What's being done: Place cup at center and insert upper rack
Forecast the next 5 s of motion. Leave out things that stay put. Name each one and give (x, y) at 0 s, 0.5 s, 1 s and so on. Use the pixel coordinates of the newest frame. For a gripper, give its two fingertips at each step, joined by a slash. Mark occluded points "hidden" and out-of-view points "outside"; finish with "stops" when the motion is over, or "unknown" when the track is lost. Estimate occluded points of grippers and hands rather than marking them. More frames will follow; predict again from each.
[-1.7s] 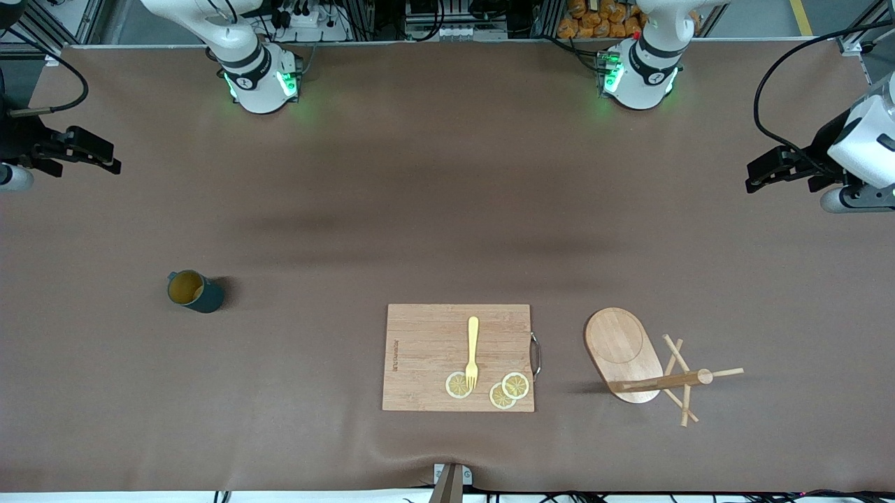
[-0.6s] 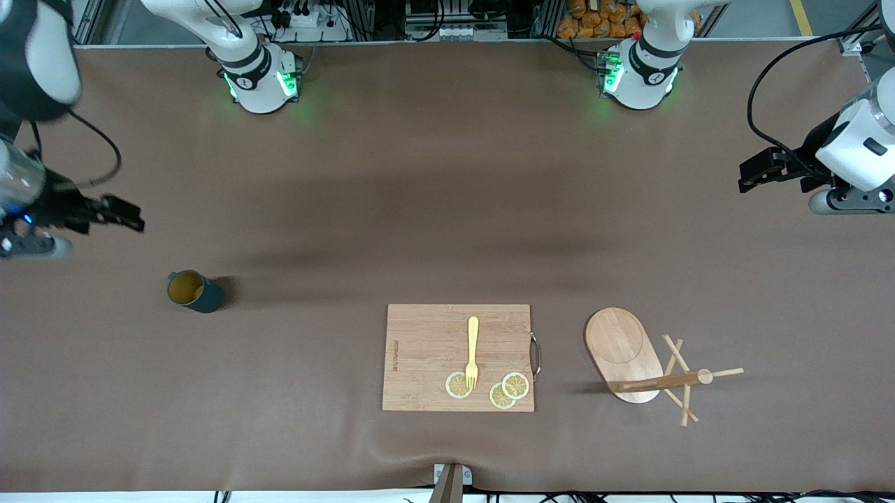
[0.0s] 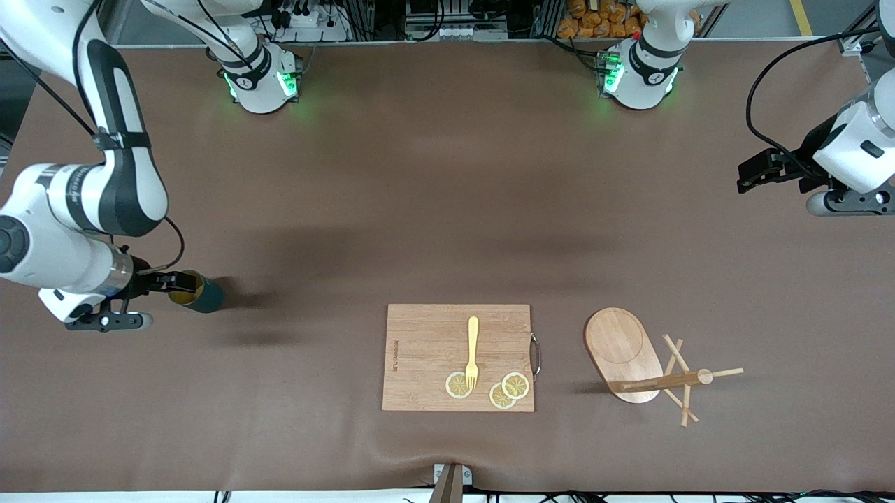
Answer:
dark teal mug: (196, 291) (196, 291) (196, 291) (196, 291) (200, 293) (219, 296) (269, 291) (336, 267) (399, 231) (433, 201) (447, 185)
robot's right gripper: (148, 290)/(191, 288) (169, 294)/(209, 292) (180, 290)/(218, 289) (198, 289)/(214, 289) (207, 289)/(209, 289) (222, 293)/(224, 293) (279, 279)/(280, 279) (343, 255)/(344, 255) (410, 216)/(412, 216) (450, 180)/(452, 180) (463, 170)/(465, 169)

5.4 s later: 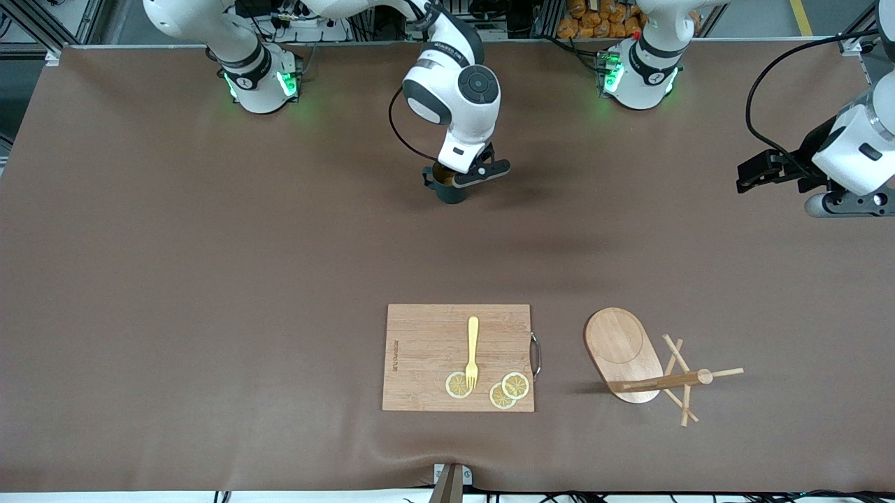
robot's left gripper: (741, 189)/(797, 188) (741, 189)/(797, 188) (741, 189)/(797, 188) (744, 188)/(801, 187) (744, 186)/(800, 183) (743, 184)/(799, 181) (741, 181)/(798, 176) (738, 181)/(794, 174) (682, 173)/(733, 157) (565, 151)/(608, 124) (472, 133)/(507, 103)
robot's right gripper: (463, 170)/(465, 169) (461, 171)/(471, 168) (462, 176)/(484, 169) (443, 185)/(483, 176) (324, 185)/(376, 183) (168, 213)/(221, 216) (67, 237)/(119, 243) (29, 255)/(87, 262) (50, 257)/(105, 262) (79, 236)/(130, 241) (81, 234)/(127, 241)

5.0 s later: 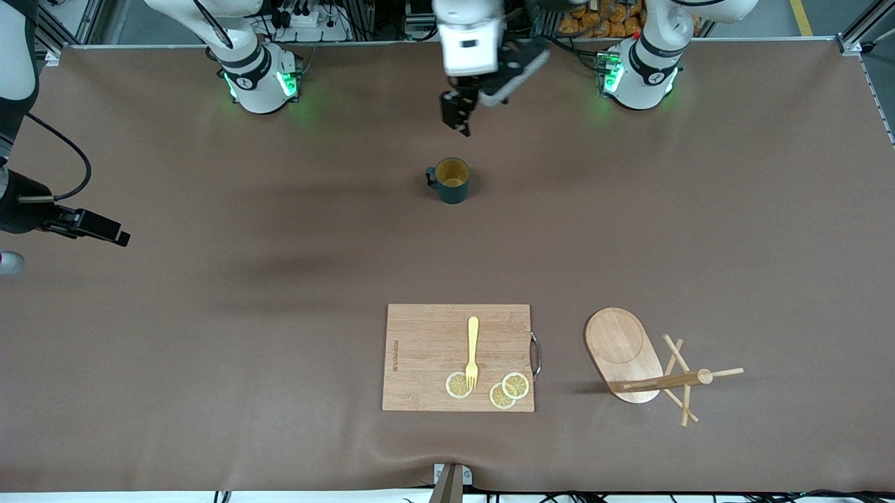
dark teal mug: (450, 180) (450, 180) (450, 180) (450, 180) (450, 180) (453, 182) (453, 182) (449, 182) (441, 180) (465, 205) (490, 232)
robot's left gripper: (465, 133)/(499, 103) (416, 140)/(443, 111) (413, 168)/(436, 141) (415, 178)/(436, 152) (420, 190)/(439, 163) (424, 193)/(441, 166) (431, 183)/(438, 172) (431, 179)/(434, 172) (417, 176)/(421, 169) (424, 193)/(428, 185) (453, 217)/(459, 208)
robot's right gripper: (79, 234)/(125, 240) (66, 235)/(116, 241) (69, 231)/(119, 238) (71, 228)/(120, 235) (75, 229)/(124, 236) (81, 230)/(130, 236) (81, 231)/(131, 237) (65, 231)/(115, 239) (51, 230)/(101, 238) stops

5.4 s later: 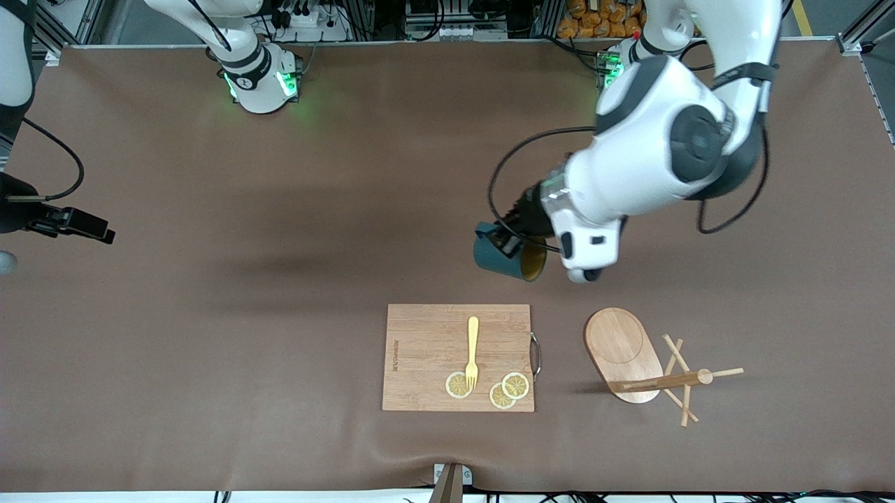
dark teal mug: (509, 251) (566, 272) (597, 283) (610, 298) (630, 308) (641, 317) (651, 323) (656, 327) (661, 330) (673, 337) (664, 347)
robot's left gripper: (488, 236)/(494, 227) (565, 258)/(570, 249) (606, 268)/(609, 260) (621, 286)/(622, 278) (645, 297)/(646, 288) (657, 305)/(657, 297) (668, 309)/(667, 302) (674, 314)/(673, 307) (678, 316)/(677, 310) (692, 320)/(689, 314) (694, 327)/(686, 311)
robot's right gripper: (60, 232)/(110, 238) (68, 234)/(120, 238) (71, 232)/(124, 235) (72, 232)/(124, 236) (77, 232)/(128, 237) stops

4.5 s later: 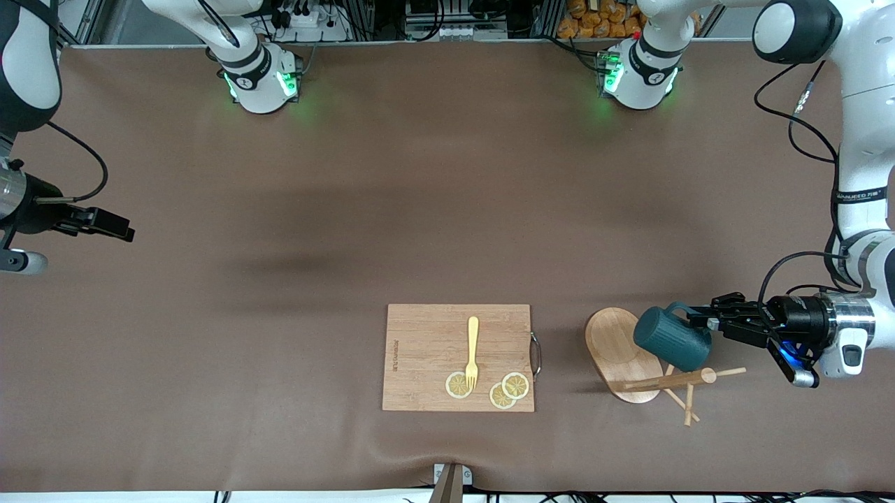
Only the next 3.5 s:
robot's left gripper: (692, 320)/(689, 314) (694, 327)/(686, 311) (704, 333)/(689, 306) (720, 316)/(714, 293) (720, 251)/(759, 244) (743, 183)/(800, 178) (743, 162)/(803, 159) (744, 167)/(804, 164)

